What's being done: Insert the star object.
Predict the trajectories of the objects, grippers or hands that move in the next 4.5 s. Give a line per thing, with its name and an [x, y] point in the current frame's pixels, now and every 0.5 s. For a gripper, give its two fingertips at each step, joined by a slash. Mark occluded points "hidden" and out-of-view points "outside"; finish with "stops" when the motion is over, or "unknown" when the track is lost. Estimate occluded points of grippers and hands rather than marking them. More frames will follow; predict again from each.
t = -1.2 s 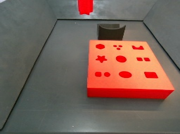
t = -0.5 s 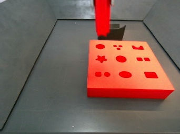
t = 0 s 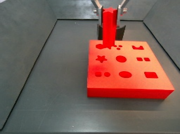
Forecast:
red star-shaped peg: [109, 28] [109, 34] [109, 40] [108, 42] [105, 43] [105, 43] [105, 43] [103, 46] [101, 52] [100, 55]
robot gripper: [101, 25]/[118, 25] [101, 30]/[117, 32] [102, 36]/[117, 39] [101, 39]/[115, 42] [99, 38]/[112, 42] [98, 39]/[112, 42] [99, 39]/[113, 42] [97, 42]/[111, 45] [95, 48]/[108, 52] [94, 51]/[106, 55]

